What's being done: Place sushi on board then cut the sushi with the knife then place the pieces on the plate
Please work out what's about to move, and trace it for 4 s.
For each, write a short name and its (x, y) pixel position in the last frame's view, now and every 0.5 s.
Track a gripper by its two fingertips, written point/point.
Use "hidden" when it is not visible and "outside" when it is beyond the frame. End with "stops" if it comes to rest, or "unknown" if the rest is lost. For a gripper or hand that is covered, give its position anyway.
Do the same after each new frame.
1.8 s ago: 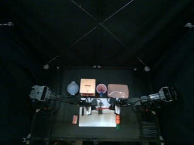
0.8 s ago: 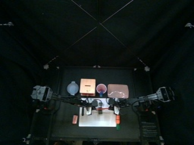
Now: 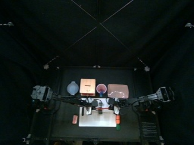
red toy knife: (103, 108) (103, 108) (103, 109) (103, 110) (102, 111) (102, 112) (102, 113) (102, 114) (102, 115)
robot's left gripper: (96, 109)/(95, 111) (95, 109)/(95, 111) (95, 109)/(95, 111) (95, 110)/(95, 112) (95, 111)/(95, 113) (94, 111)/(94, 114) (95, 114)/(94, 116) stops
robot's right gripper: (109, 108)/(109, 108) (109, 108)/(109, 108) (109, 109)/(109, 108) (109, 111)/(109, 111) (109, 112)/(109, 112) (109, 113)/(109, 112) (110, 115)/(110, 114) stops

